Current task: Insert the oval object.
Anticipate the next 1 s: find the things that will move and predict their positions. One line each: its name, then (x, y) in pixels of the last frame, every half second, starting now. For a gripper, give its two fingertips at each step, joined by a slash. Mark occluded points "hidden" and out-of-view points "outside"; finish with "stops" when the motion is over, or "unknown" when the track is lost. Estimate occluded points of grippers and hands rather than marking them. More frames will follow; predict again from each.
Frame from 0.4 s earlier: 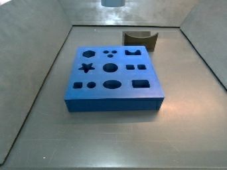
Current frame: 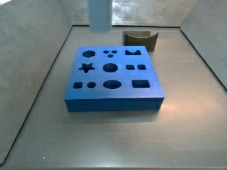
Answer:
gray-blue oval peg: (100, 8) (101, 32) (113, 60)
robot gripper: outside (88, 28)/(114, 29) (101, 59)/(124, 60)

